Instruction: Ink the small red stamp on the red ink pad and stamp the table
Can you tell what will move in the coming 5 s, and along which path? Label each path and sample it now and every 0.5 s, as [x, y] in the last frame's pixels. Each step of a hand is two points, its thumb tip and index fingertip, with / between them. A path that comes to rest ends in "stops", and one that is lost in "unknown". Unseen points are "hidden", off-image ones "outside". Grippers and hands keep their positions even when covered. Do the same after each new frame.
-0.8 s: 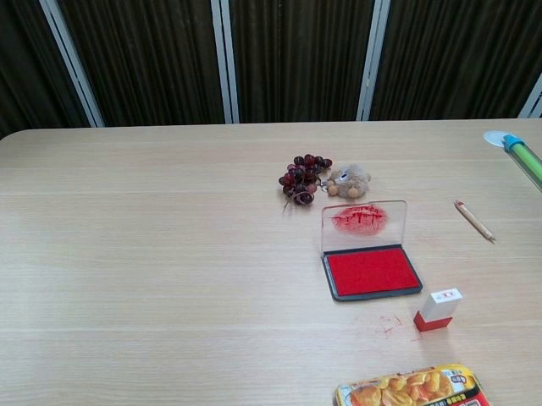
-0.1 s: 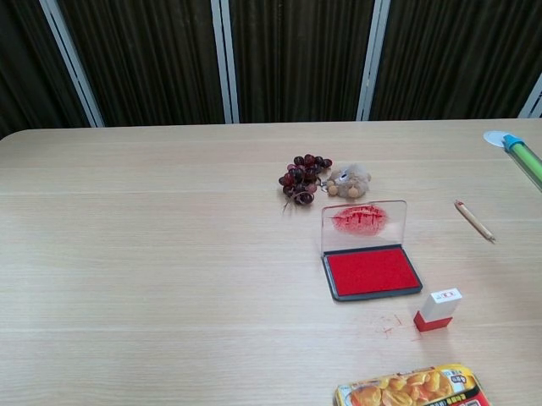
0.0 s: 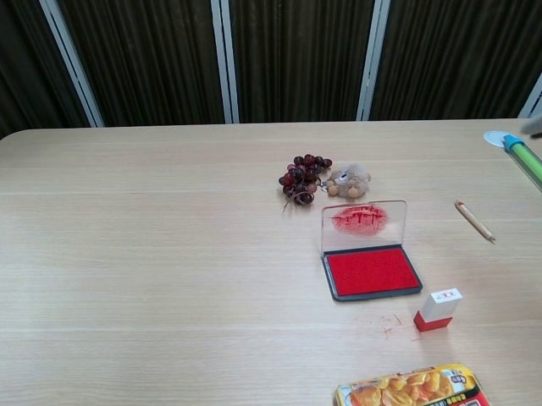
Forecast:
small red and white stamp: [437, 310] [437, 310] [437, 310] [436, 310] [429, 296] [383, 237] [376, 254] [385, 263] [389, 261] [451, 261] [479, 286]
silver robot hand: [540, 190]/[523, 129] [467, 302]/[414, 243] [445, 310]/[418, 277] [440, 312]/[423, 291] [432, 296]/[422, 282] [384, 236]/[376, 223] [376, 253]/[367, 240] [383, 263]/[374, 250] [386, 262]/[379, 250] [453, 262]/[443, 249] [482, 288]/[471, 274]

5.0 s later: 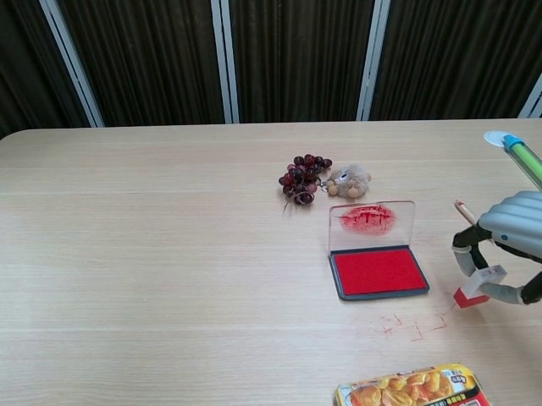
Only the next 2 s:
small red and white stamp: [479, 286] [476, 303] [479, 307] stops
silver robot hand: [482, 288]/[471, 274] [481, 299]/[462, 283] [515, 254]/[488, 214] [540, 218]/[509, 158] outside

